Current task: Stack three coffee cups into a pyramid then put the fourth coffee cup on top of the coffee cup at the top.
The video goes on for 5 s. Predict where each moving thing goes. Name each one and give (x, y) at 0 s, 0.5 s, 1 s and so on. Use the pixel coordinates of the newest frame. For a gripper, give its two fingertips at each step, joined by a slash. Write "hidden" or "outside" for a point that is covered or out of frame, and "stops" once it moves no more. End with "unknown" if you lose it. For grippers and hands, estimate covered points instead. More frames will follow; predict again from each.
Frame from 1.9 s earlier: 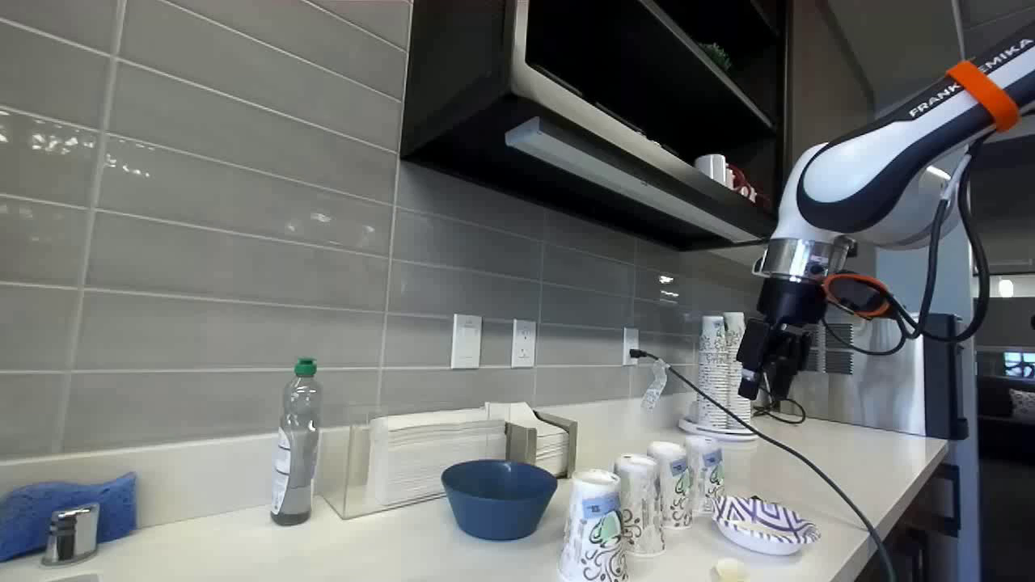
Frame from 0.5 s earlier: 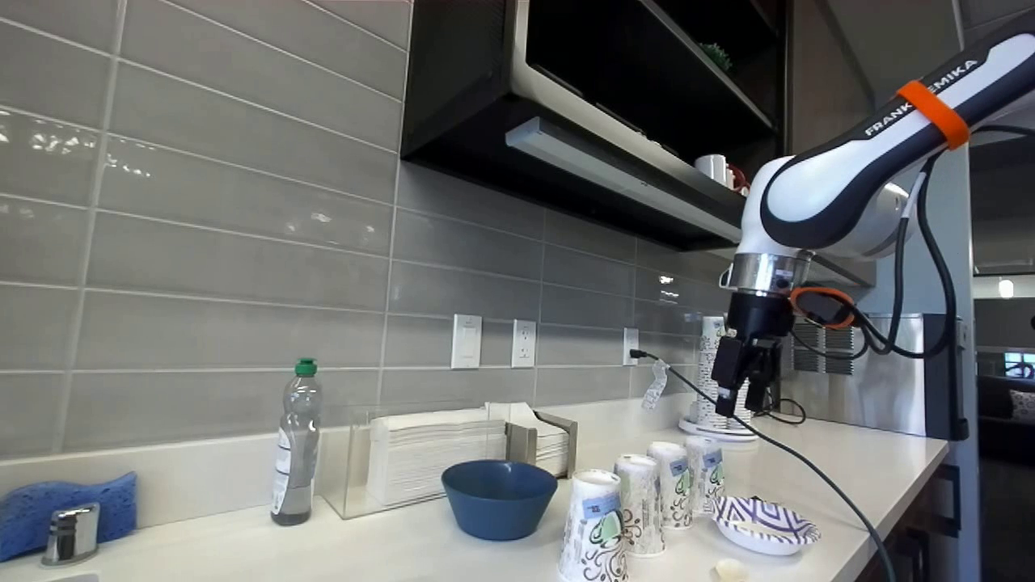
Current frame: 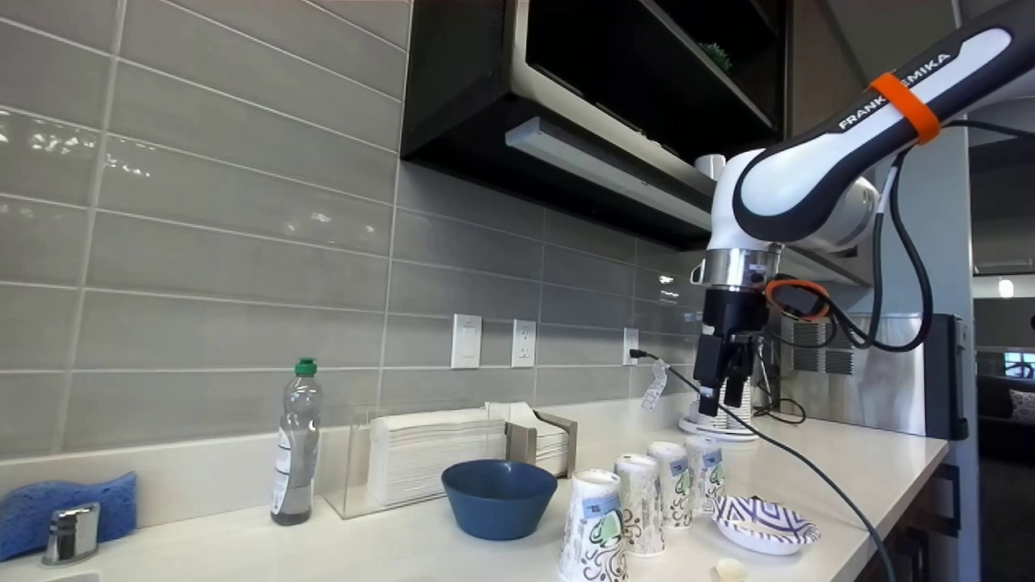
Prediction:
gripper: (732, 406)/(709, 415) (727, 393)/(703, 402) (723, 397)/(697, 407) (716, 413)/(690, 424) (710, 423)/(686, 435) (705, 433)/(689, 441) (699, 439)/(694, 442) (699, 443)/(698, 444) (696, 443)/(696, 444) stops

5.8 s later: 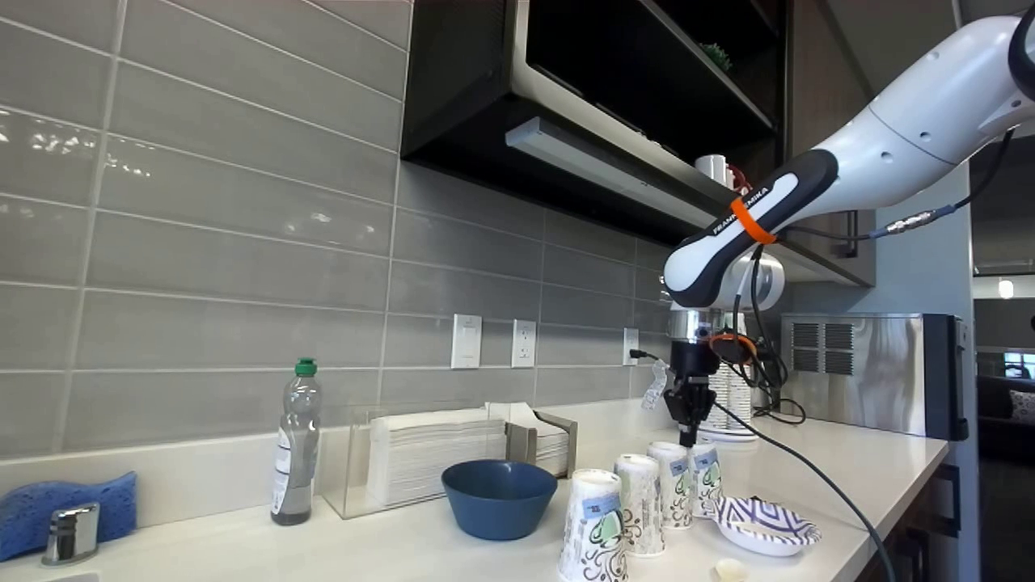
white patterned paper cup: (636, 504) (636, 504) (636, 504) (636, 504) (636, 504) (636, 504) (636, 504) (636, 504) (638, 504) (637, 492) (636, 432)
gripper: (689, 445)/(688, 445) (694, 433)/(678, 437) (691, 416)/(664, 419) (685, 432)/(658, 438) (683, 441)/(658, 450) (670, 436)/(645, 446) (661, 440)/(637, 451) (657, 449)/(639, 458) (650, 458)/(646, 460) (647, 456)/(647, 456) (648, 394)/(648, 395)

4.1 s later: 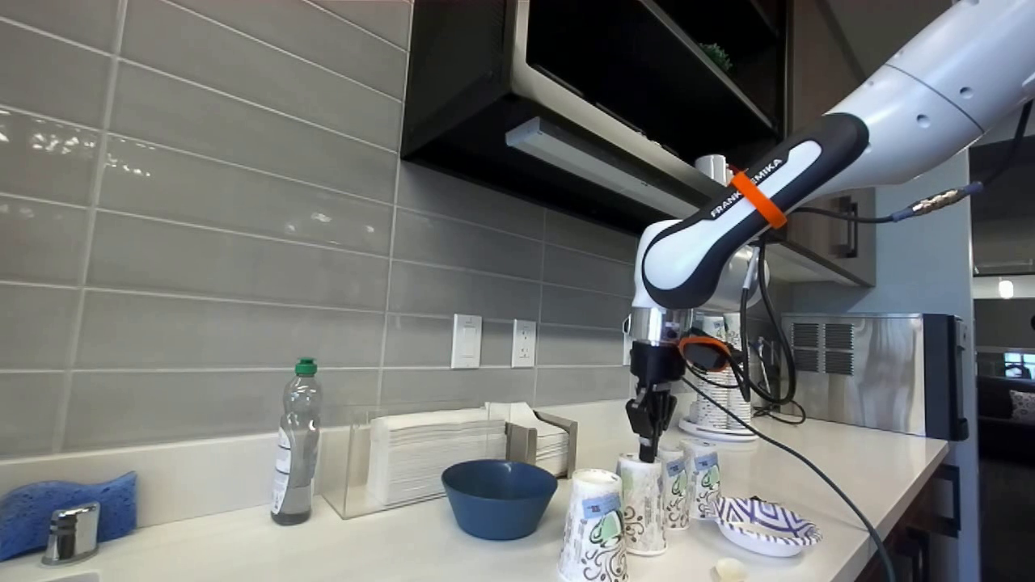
white patterned paper cup: (639, 504) (636, 488) (636, 411) (642, 385) (655, 389) (670, 395) (684, 401) (682, 405) stops
gripper: (649, 459)/(648, 460) (646, 447)/(645, 447) (651, 373)/(651, 373) (658, 347)/(657, 347) (678, 343)/(677, 344) (699, 353)/(698, 353) (696, 366)/(696, 366) (697, 372)/(696, 372) stops

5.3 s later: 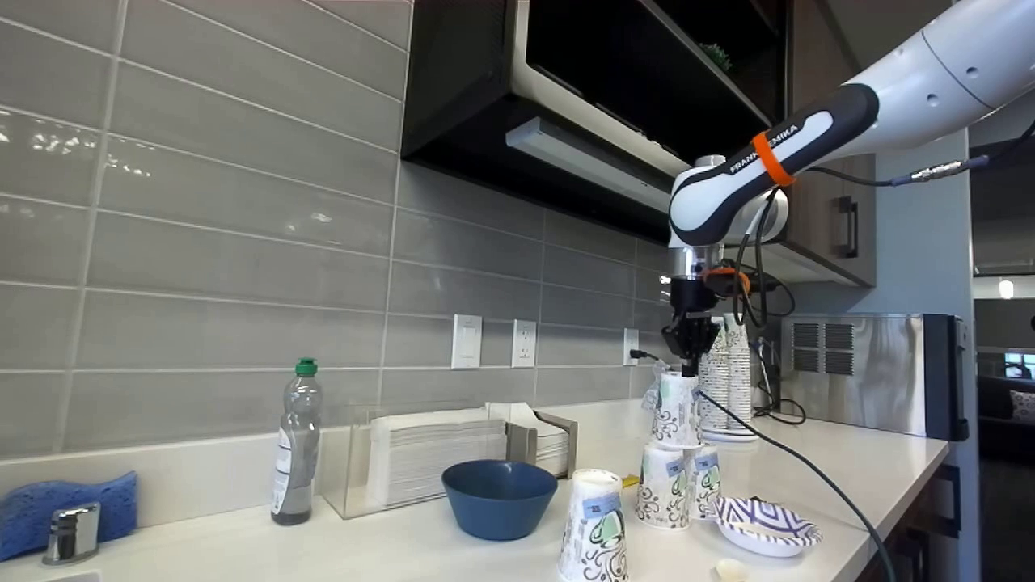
gripper: (691, 377)/(690, 377) (705, 364)/(687, 368) (706, 350)/(674, 356) (683, 353)/(654, 357) (680, 359)/(653, 364) (667, 370)/(645, 377) (662, 388)/(645, 397) (641, 398)/(628, 409) (619, 431)/(609, 446) (610, 455)/(603, 474) (603, 467)/(597, 487)

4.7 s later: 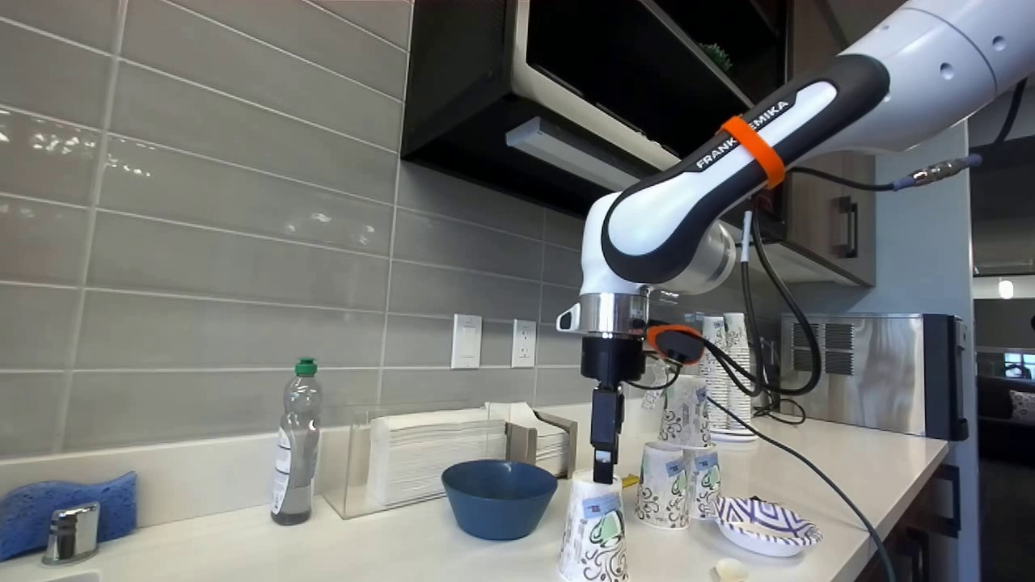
white patterned paper cup: (593, 530) (593, 530) (593, 530) (593, 530) (596, 497) (605, 436) (611, 413) (624, 373) (639, 330) (654, 287) (672, 296)
gripper: (610, 462)/(603, 481) (601, 469)/(594, 490) (600, 478)/(594, 498) (598, 484)/(594, 500) (594, 474)/(589, 489) (607, 399)/(603, 410) (617, 373)/(614, 383) (611, 313)/(606, 320) (649, 259)/(640, 263) (667, 256)/(655, 260) (689, 267)/(675, 271)

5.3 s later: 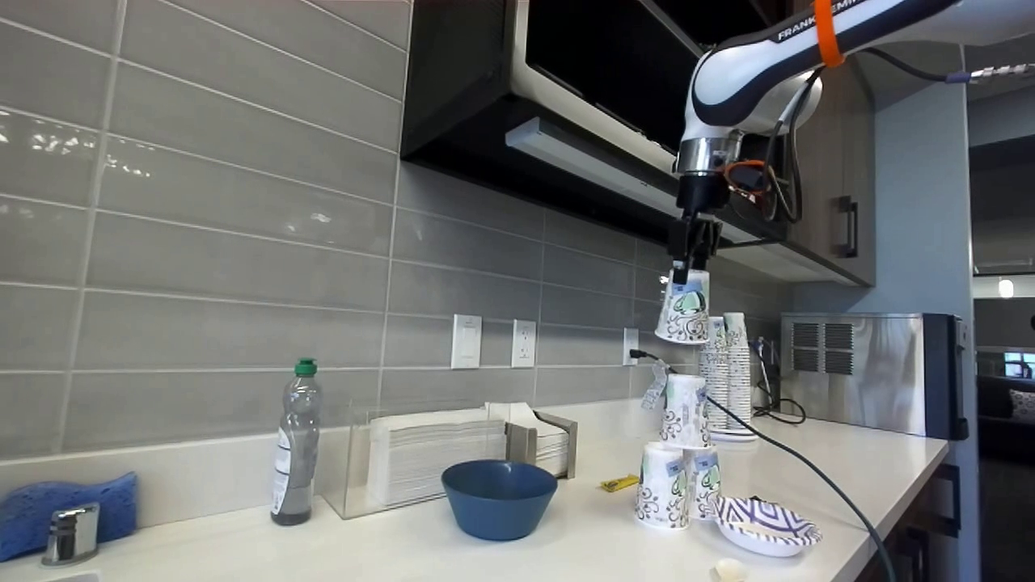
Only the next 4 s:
white patterned paper cup: (684, 309) (684, 321) (689, 328) (687, 338) (687, 342) (685, 344) (684, 348) (684, 395) (684, 403)
gripper: (698, 281)/(682, 283) (700, 295)/(682, 295) (705, 303)/(686, 302) (704, 314)/(684, 313) (704, 318)/(685, 317) (700, 320)/(680, 319) stops

